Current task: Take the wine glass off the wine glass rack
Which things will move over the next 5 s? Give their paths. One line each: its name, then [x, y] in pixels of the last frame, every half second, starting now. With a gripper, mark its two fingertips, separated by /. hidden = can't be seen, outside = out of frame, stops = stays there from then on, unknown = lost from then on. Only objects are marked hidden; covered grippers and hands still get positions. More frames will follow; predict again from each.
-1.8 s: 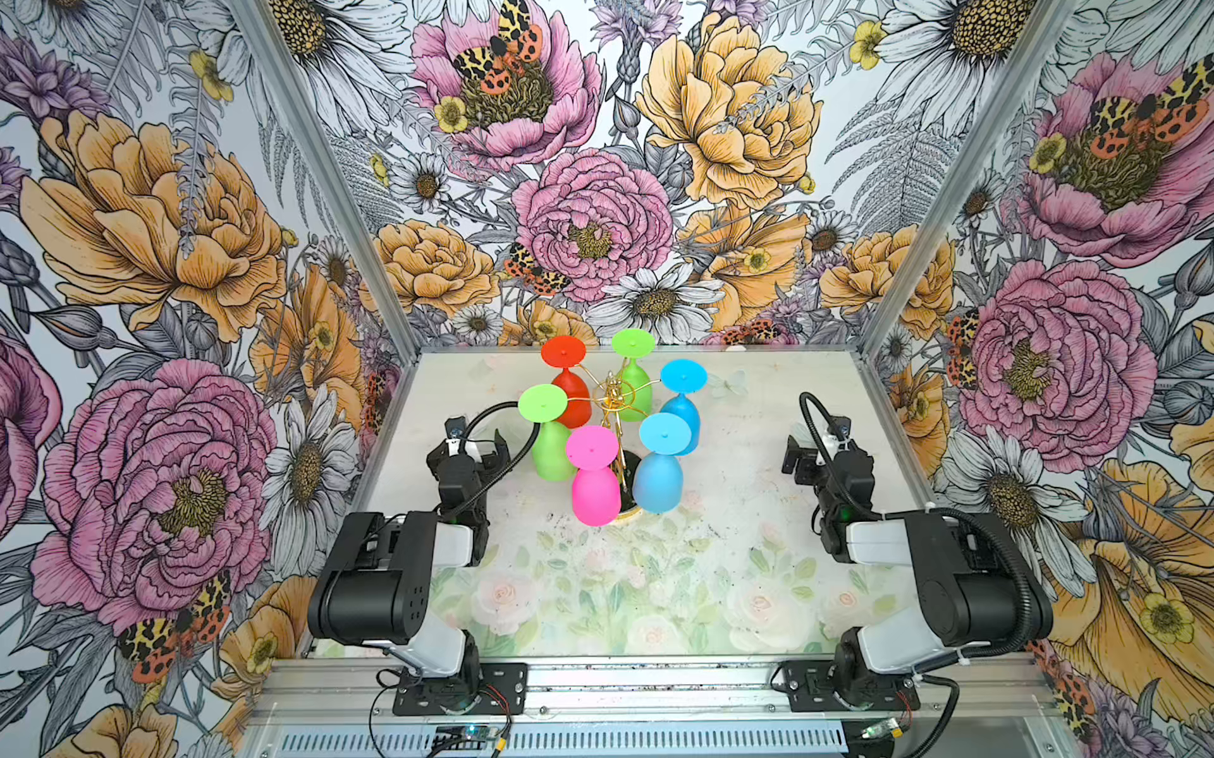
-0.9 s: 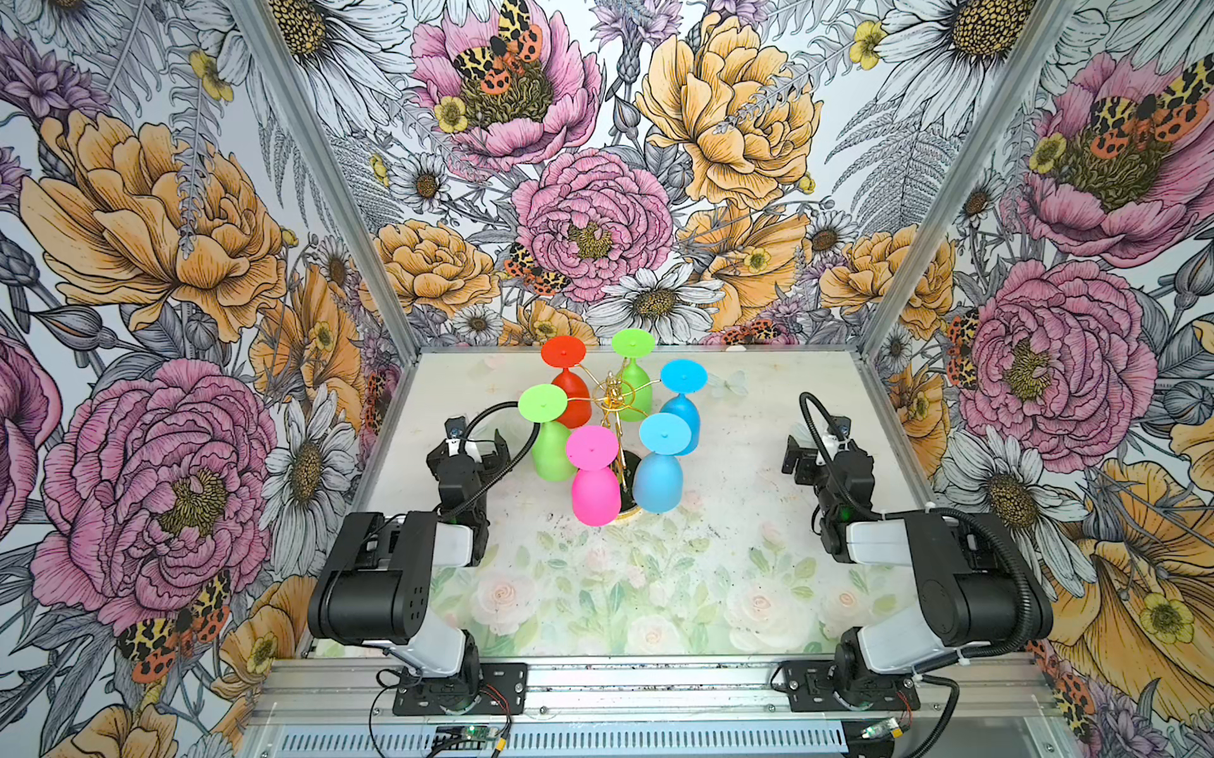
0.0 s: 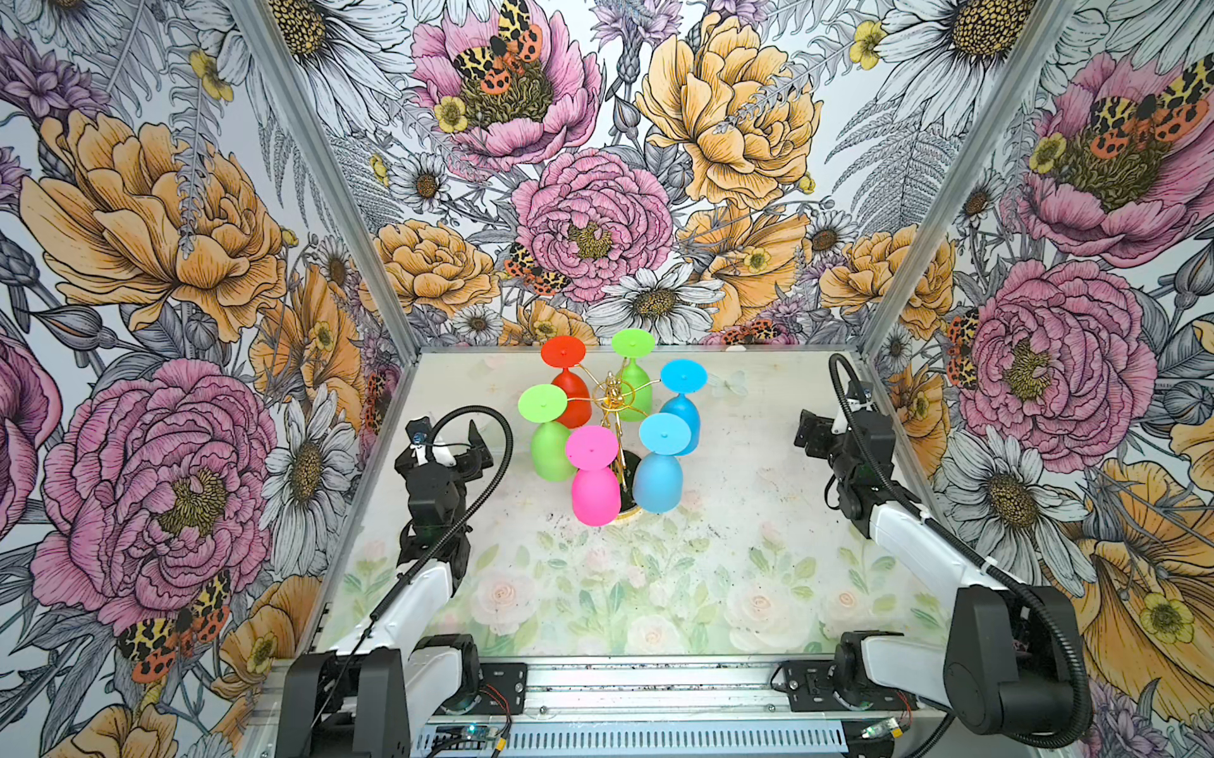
light blue wine glass: [660, 466] [660, 466] [660, 466] [660, 466] [660, 466] [660, 466] [660, 466] [664, 453] [666, 447] [660, 442] [660, 434]
robot's left gripper: [420, 438]/[472, 423] [421, 433]/[473, 415] [470, 433]/[519, 426] [504, 445]/[545, 452] [513, 448]/[550, 458] [516, 455]/[553, 464] stops
robot's right gripper: [803, 412]/[849, 421] [785, 404]/[820, 415] [758, 394]/[777, 405] [718, 416]/[729, 423] [693, 426]/[702, 432] [679, 429]/[686, 434] [679, 430]/[682, 432] [680, 427]/[681, 428] [680, 424]/[680, 425] [677, 417]/[678, 417] [677, 410]/[677, 410]

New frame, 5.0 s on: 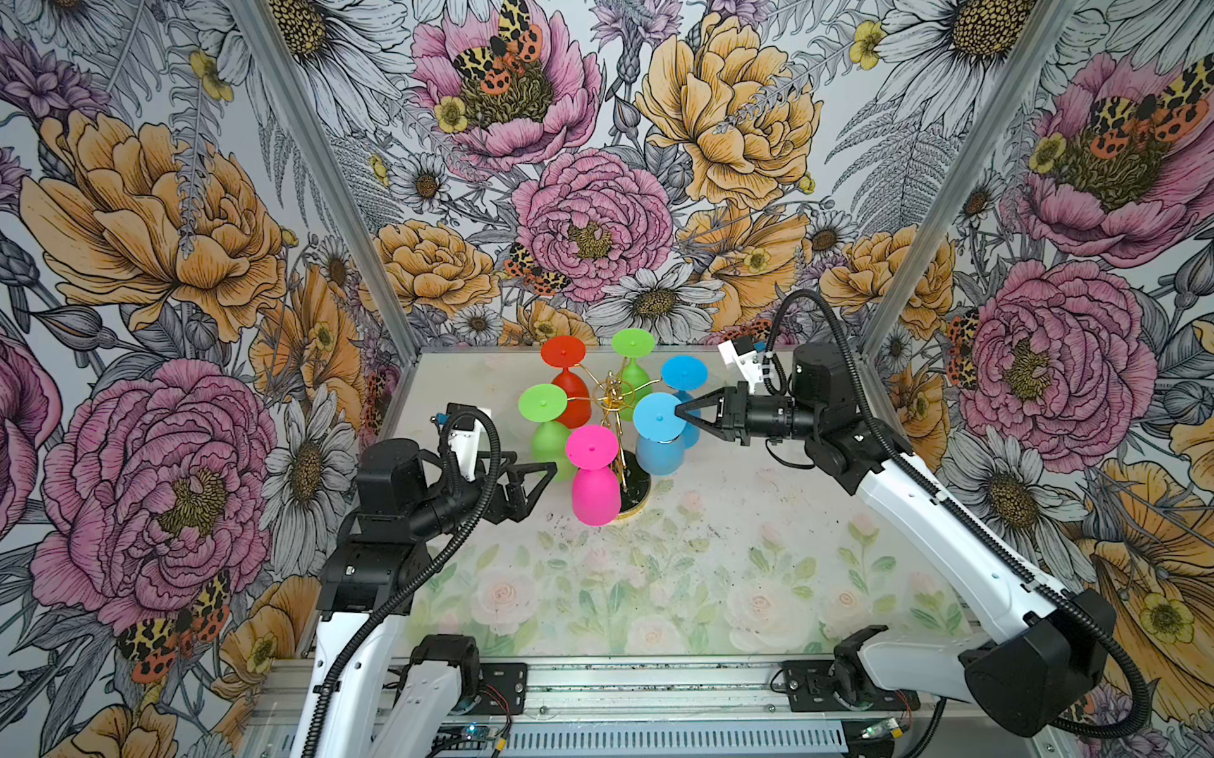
light blue wine glass: [660, 434] [654, 432] [649, 433] [645, 434] [646, 447] [648, 457] [657, 474] [675, 488] [689, 497] stops
robot's left gripper: [517, 456]/[555, 467] [517, 457]/[554, 468] [519, 458]/[556, 470] [521, 459]/[557, 474] [530, 460]/[561, 472] [553, 480]/[577, 495] [586, 505]/[608, 528] [620, 498]/[639, 515] [660, 503]/[674, 513] [676, 498]/[682, 503] [685, 508]/[685, 508]
robot's right gripper: [677, 410]/[677, 410] [671, 408]/[672, 408] [663, 410]/[664, 410] [659, 411]/[659, 411] [660, 427]/[660, 428] [664, 438]/[665, 438] [676, 459]/[676, 459] [699, 475]/[700, 475] [708, 487]/[708, 487] [709, 487]/[709, 487] [716, 487]/[718, 486]

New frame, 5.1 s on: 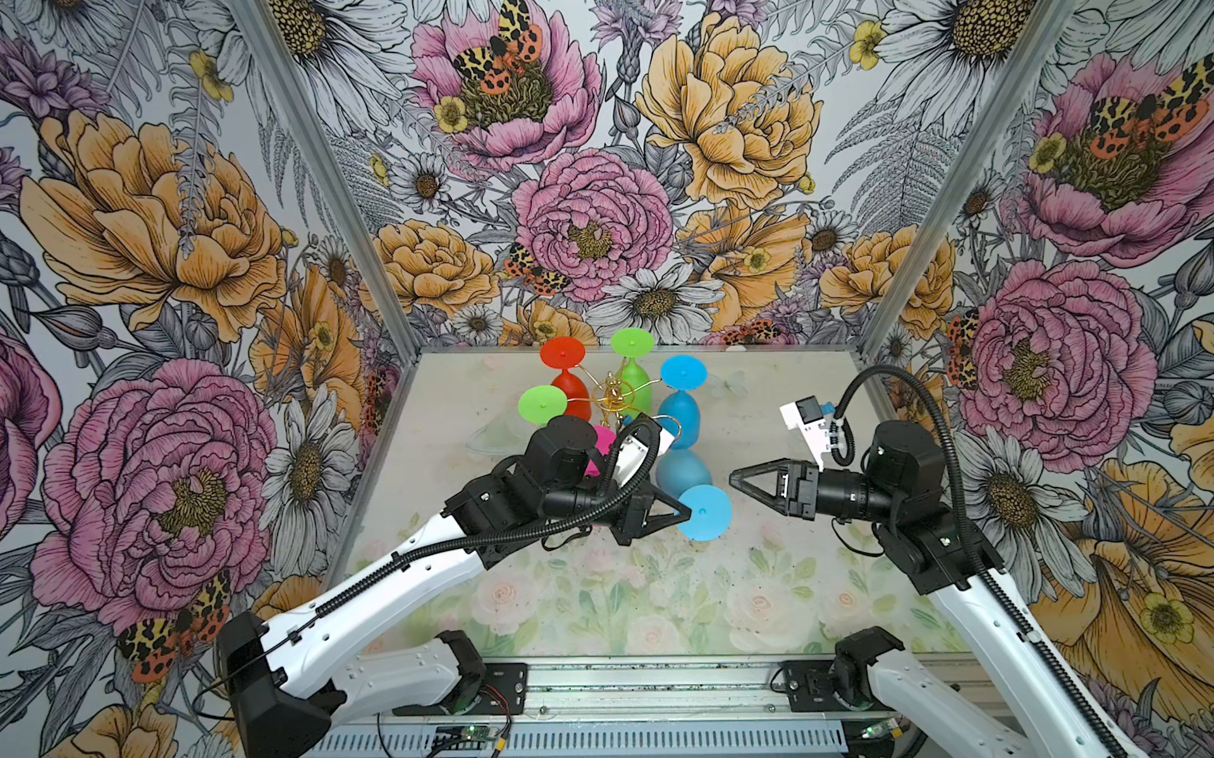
light blue wine glass: [694, 495] [717, 519] [711, 519] [700, 515] [695, 510] [698, 503] [701, 500] [705, 498] [724, 486] [755, 449] [750, 406]
robot's left gripper: [688, 514]/[689, 515] [706, 545]/[706, 546] [701, 575]/[701, 577] [684, 575]/[684, 576] [668, 559]/[668, 560] [666, 552]/[666, 553] [663, 549]/[662, 550] [668, 548]/[665, 562] [657, 536]/[666, 573] [600, 505]/[638, 546] [554, 501]/[596, 530]
robot's right gripper: [730, 478]/[733, 476] [757, 458]/[768, 469] [762, 459]/[781, 472] [737, 451]/[755, 461] [723, 452]/[740, 462] [715, 462]/[724, 467] [719, 469]/[721, 469] [729, 474]/[729, 474] [752, 465]/[753, 465] [787, 430]/[788, 430] [779, 383]/[780, 383]

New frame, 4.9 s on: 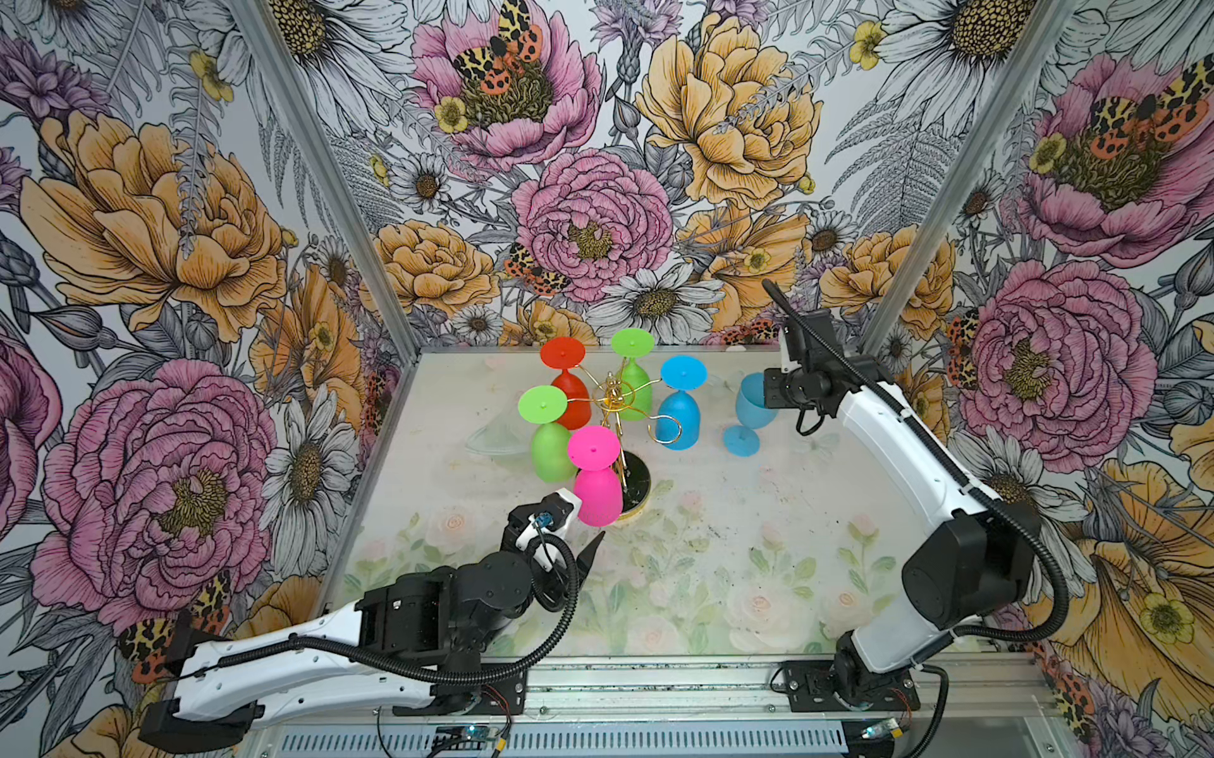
light blue wine glass: [753, 409] [734, 385] [716, 370] [707, 372] stops
robot's left gripper: [560, 501]/[602, 533] [532, 493]/[577, 514] [506, 486]/[553, 497] stops
robot's right gripper: [782, 389]/[783, 389] [759, 357]/[760, 357] [738, 348]/[738, 348] [725, 355]/[726, 355] [719, 355]/[730, 354] [717, 337]/[744, 335] [726, 334]/[755, 337] [703, 362]/[724, 370] [697, 364]/[708, 371] [696, 366]/[700, 369] [697, 361]/[697, 362]

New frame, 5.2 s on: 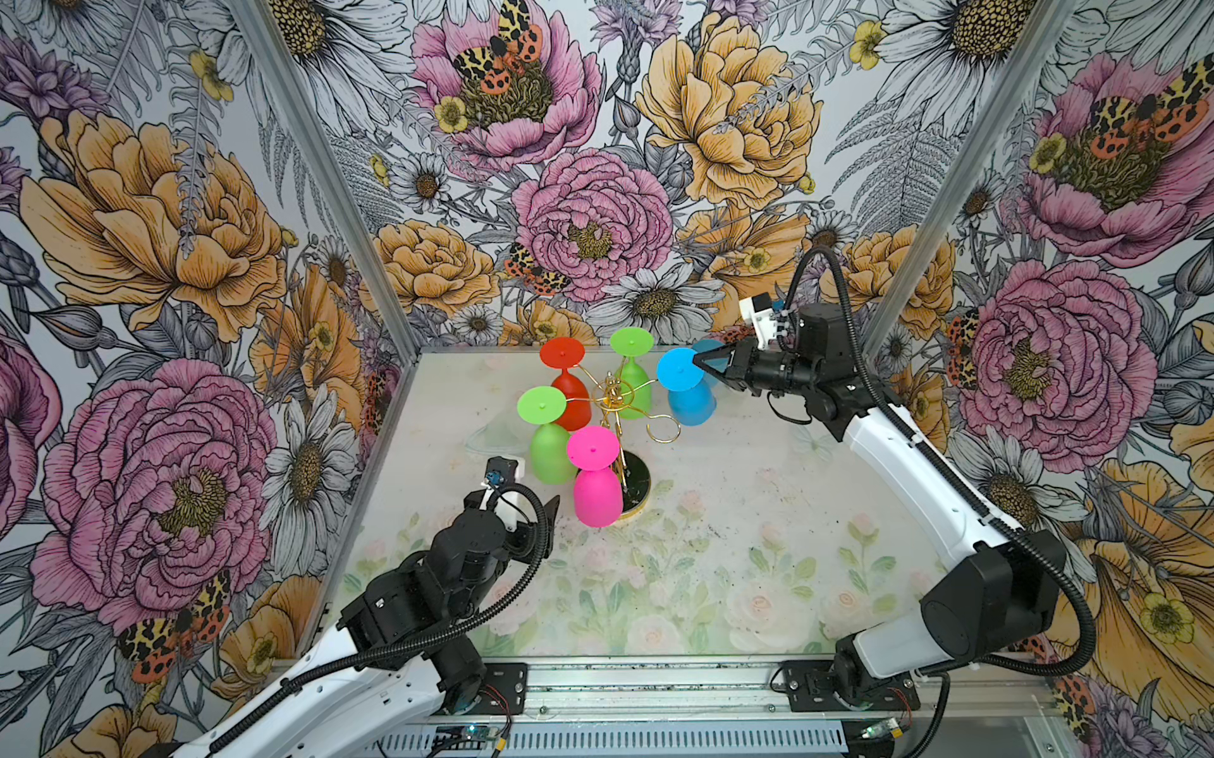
bright blue wine glass: [687, 387] [673, 389] [665, 395] [665, 407] [684, 423] [703, 448] [701, 469] [690, 480] [689, 484] [693, 497] [696, 513]
robot's left gripper: [511, 487]/[558, 499] [511, 486]/[558, 499] [512, 486]/[558, 499] [525, 490]/[569, 507] [568, 489]/[604, 516] [620, 476]/[651, 500] [650, 467]/[668, 482] [674, 480]/[683, 487] [679, 491]/[679, 491] [683, 507]/[683, 508] [694, 553]/[694, 554]
robot's right gripper: [696, 359]/[696, 359] [684, 364]/[684, 364] [674, 368]/[675, 368] [678, 385]/[678, 385] [697, 405]/[698, 406] [723, 439]/[723, 439] [718, 465]/[718, 465] [704, 477]/[704, 476] [705, 476]/[705, 475] [737, 450]/[751, 442] [735, 456]/[760, 458]

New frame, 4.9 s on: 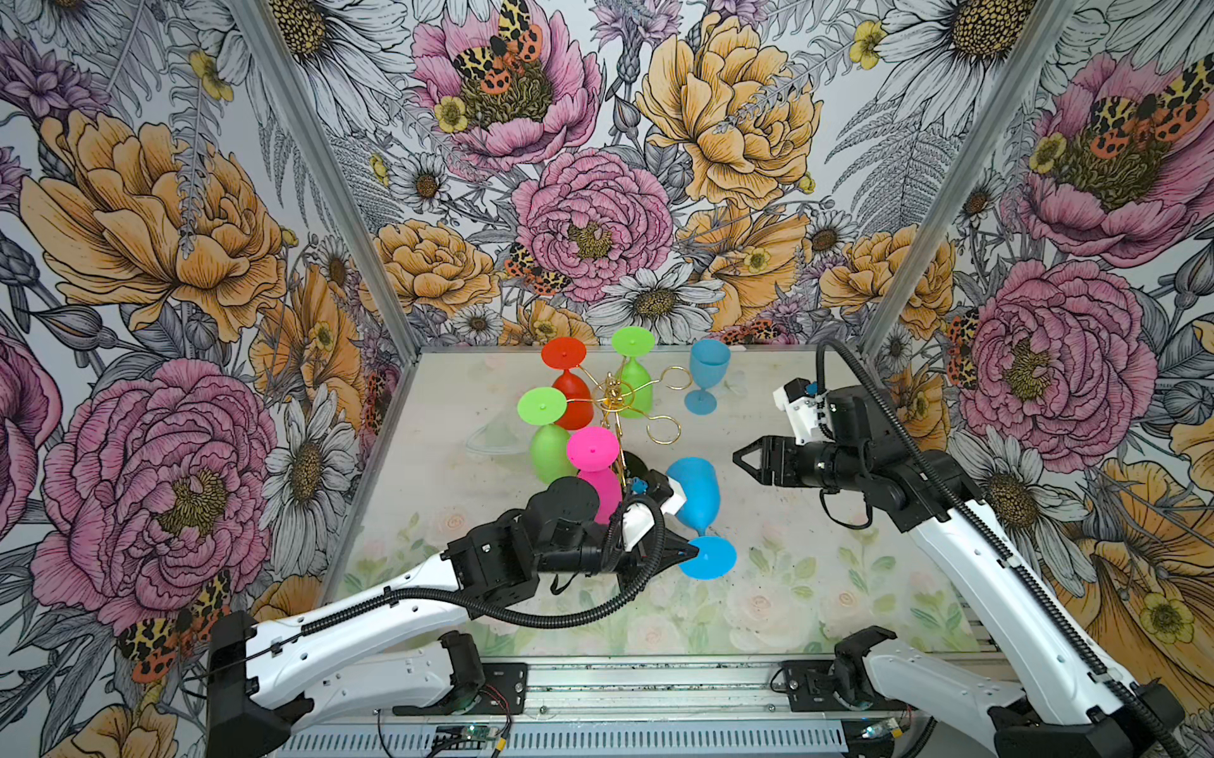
bright blue wine glass: [698, 514] [683, 506] [690, 523] [686, 508] [685, 502] [689, 501] [692, 495] [711, 471] [740, 439] [766, 407] [757, 373]
robot's left gripper: [695, 549]/[695, 550] [683, 566]/[683, 567] [674, 582]/[674, 583] [669, 566]/[669, 567] [664, 561]/[664, 562] [664, 559]/[664, 560] [661, 553]/[658, 567] [655, 536]/[661, 577] [613, 513]/[644, 560] [583, 508]/[623, 551] [571, 508]/[613, 547]
robot's right gripper: [735, 457]/[761, 459] [718, 439]/[742, 443] [707, 444]/[727, 448] [707, 455]/[726, 457] [705, 462]/[714, 463] [707, 465]/[708, 465] [712, 464]/[713, 464] [734, 447]/[735, 447] [777, 416]/[778, 416] [793, 381]/[794, 381] [783, 350]/[784, 350]

